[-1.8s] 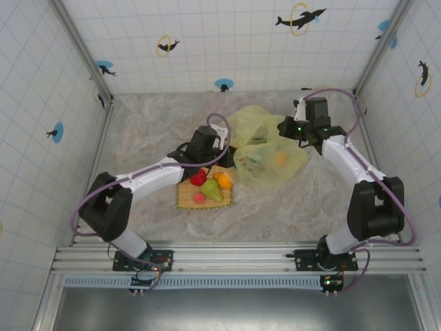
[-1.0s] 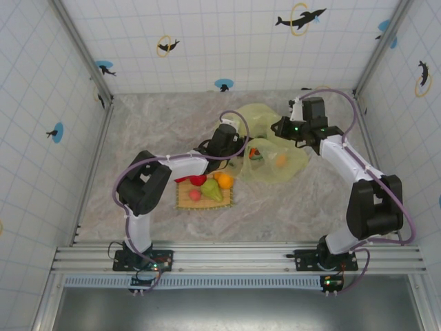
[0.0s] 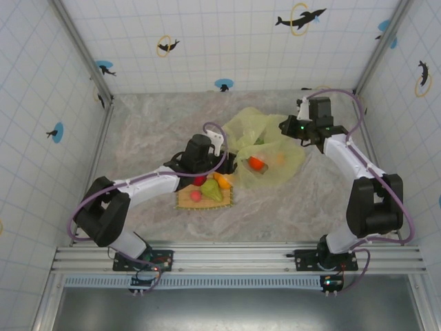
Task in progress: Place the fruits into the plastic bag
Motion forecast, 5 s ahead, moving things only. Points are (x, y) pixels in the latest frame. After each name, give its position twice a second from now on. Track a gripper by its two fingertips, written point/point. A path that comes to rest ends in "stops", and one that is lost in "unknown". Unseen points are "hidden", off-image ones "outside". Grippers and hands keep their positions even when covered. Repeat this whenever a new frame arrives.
small pink peach: (196, 196) (196, 196) (196, 196) (196, 196) (196, 196) hidden hidden (220, 168) hidden hidden (252, 149)
robot's left gripper: (228, 154)/(242, 159) (225, 150)/(238, 154) (195, 166)/(211, 168) (181, 192)/(199, 193) (186, 196)/(200, 198) (191, 196)/(200, 197) (187, 192)/(196, 193) (216, 169)/(224, 171) (239, 155)/(246, 156) (244, 140)/(254, 139) (240, 143)/(252, 143)
robot's right gripper: (280, 125)/(280, 125) (291, 122)/(291, 122) (289, 121)/(290, 121) (288, 120)/(288, 120) (287, 120)/(287, 120) (287, 120)/(287, 120) (287, 120)/(287, 120) (286, 120)/(286, 120) (281, 122)/(281, 122) stops

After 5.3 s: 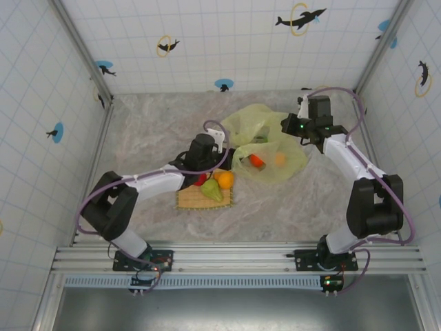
red strawberry: hidden hidden hidden hidden (181, 175) (181, 176) (181, 177) (200, 170) (220, 163) (235, 152) (249, 138)
robot's left gripper: (232, 152)/(244, 154) (209, 153)/(224, 156) (180, 159)/(199, 160) (160, 171)/(180, 173) (168, 172)/(187, 175) (171, 172)/(189, 175) (175, 173)/(188, 175) (172, 160)/(185, 161) (212, 154)/(223, 155) (233, 147)/(244, 148) (245, 136)/(255, 134)
robot's right gripper: (281, 123)/(281, 123) (282, 123)/(282, 123) (282, 122)/(282, 122) (280, 124)/(280, 124) (283, 123)/(283, 123) (283, 122)/(283, 122) (282, 122)/(282, 122) (281, 123)/(282, 123) (280, 123)/(280, 123) (277, 124)/(277, 124) (270, 126)/(270, 126)

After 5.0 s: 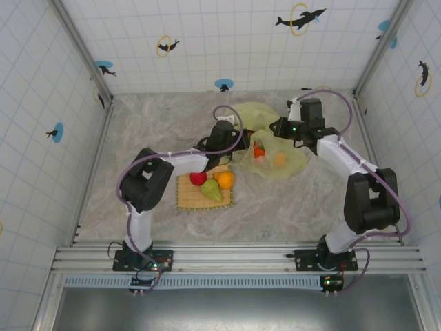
red strawberry: (249, 138) (252, 142) (249, 145) (247, 148) stops
red apple: (198, 177) (198, 177) (198, 177) (198, 177) (198, 177) (198, 177) (197, 177) (195, 177) (190, 174) (192, 159) (218, 145)
robot's left gripper: (244, 137)/(255, 134) (245, 137)/(259, 134) (235, 140)/(250, 139) (220, 145)/(234, 147) (193, 151)/(211, 153) (184, 168)/(204, 168) (186, 173)/(203, 173) (187, 174)/(204, 174) (187, 175)/(199, 174) (186, 158)/(198, 157) (212, 151)/(222, 151)

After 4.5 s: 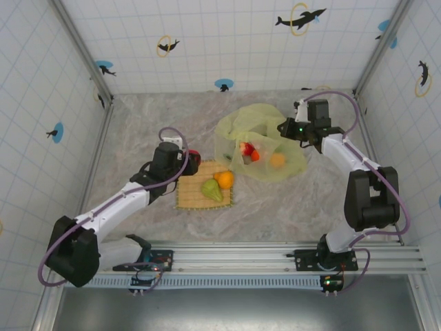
red apple: (192, 159) (218, 145) (242, 136) (254, 139) (256, 143) stops
green pear: (212, 190) (212, 190) (212, 190) (212, 190) (212, 190) (212, 190) (212, 190) (212, 190) (211, 189) (206, 184) (203, 170)
robot's left gripper: (187, 158)/(199, 157) (212, 151)/(222, 151) (240, 134)/(249, 134) (251, 135)/(265, 134) (244, 134)/(261, 135) (227, 143)/(244, 146) (208, 161)/(226, 165) (196, 183)/(216, 184) (199, 188)/(217, 189) (196, 186)/(209, 185) (194, 169)/(207, 168)
robot's right gripper: (278, 127)/(278, 127) (276, 128)/(276, 128) (275, 123)/(275, 123) (272, 123)/(272, 123) (276, 123)/(276, 123) (287, 121)/(287, 121) (289, 120)/(289, 120) (288, 120)/(288, 120) (288, 121)/(288, 121) stops

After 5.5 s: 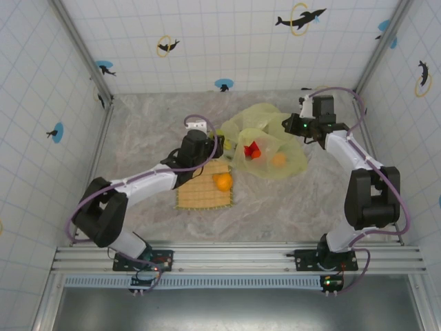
yellow-green plastic bag: (263, 142) (265, 141) (267, 139) (269, 138) (271, 139) (271, 140) (267, 142) stops
red-orange persimmon: (256, 154) (256, 154) (259, 155) (263, 156) (266, 157) (264, 158) (263, 159) stops
green pear: (219, 139) (242, 144) (253, 140) (262, 138) (266, 140) (264, 136) (258, 133) (254, 130) stops
robot's left gripper: (210, 139)/(223, 138) (235, 144)/(246, 143) (253, 133)/(263, 132) (256, 131)/(271, 131) (249, 130)/(267, 132) (244, 132)/(262, 135) (226, 148)/(243, 153) (215, 154)/(232, 161) (206, 179)/(225, 184) (209, 171)/(227, 184) (215, 173)/(231, 187)
robot's right gripper: (282, 123)/(282, 123) (275, 120)/(275, 120) (269, 117)/(269, 117) (271, 118)/(271, 118) (280, 117)/(280, 117) (284, 116)/(285, 116) (286, 116)/(286, 116) stops

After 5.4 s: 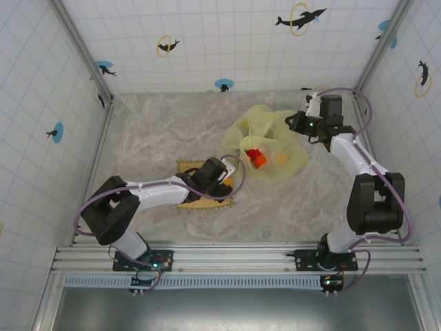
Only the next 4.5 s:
knobbed orange citrus: (224, 181) (219, 180) (216, 179) (215, 180) (216, 178) (217, 167) (224, 155) (241, 143) (255, 133) (262, 131)
robot's left gripper: (213, 175)/(229, 189) (210, 177)/(221, 187) (200, 171)/(216, 180) (201, 175)/(221, 184) (205, 176)/(221, 182) (200, 168)/(214, 172) (222, 157)/(235, 161) (242, 143)/(254, 146) (255, 134)/(266, 137) (259, 133)/(273, 138)
robot's right gripper: (286, 119)/(286, 120) (286, 120)/(286, 120) (286, 120)/(286, 120) (286, 120)/(286, 120) (286, 121)/(286, 121) (287, 121)/(287, 121) (287, 121)/(287, 121) (280, 123)/(280, 123) (276, 119)/(276, 119) (274, 111)/(275, 112)

